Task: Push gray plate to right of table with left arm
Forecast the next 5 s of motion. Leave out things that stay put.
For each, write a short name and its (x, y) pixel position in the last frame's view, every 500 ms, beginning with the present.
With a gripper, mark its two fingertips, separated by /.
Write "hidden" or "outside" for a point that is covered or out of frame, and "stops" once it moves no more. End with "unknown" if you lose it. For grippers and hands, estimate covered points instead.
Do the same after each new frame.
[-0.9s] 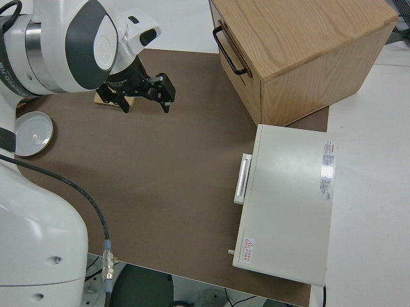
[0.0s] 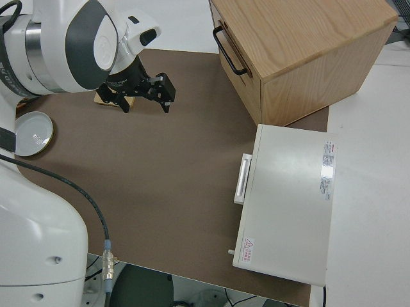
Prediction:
gray plate: (31, 134) (31, 134) (31, 134) (31, 134) (31, 134) (31, 134) (31, 134) (31, 134) (30, 137) (36, 140) (57, 145)
left gripper: outside outside outside outside outside outside outside outside outside (19, 138)/(18, 140) (40, 143)/(38, 146)

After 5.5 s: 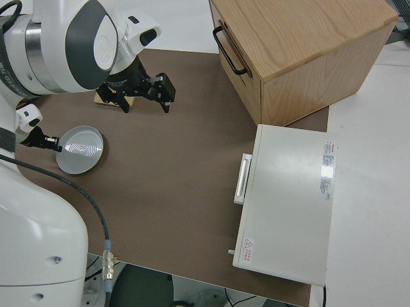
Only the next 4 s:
gray plate: (79, 150) (106, 159) (134, 172) (150, 179) (156, 181) stops
left gripper: (62, 148)/(60, 151) (87, 159)/(85, 161) (113, 172)/(112, 175) (128, 180)/(127, 182) (137, 179)/(132, 182) (140, 176)/(132, 179) outside outside outside

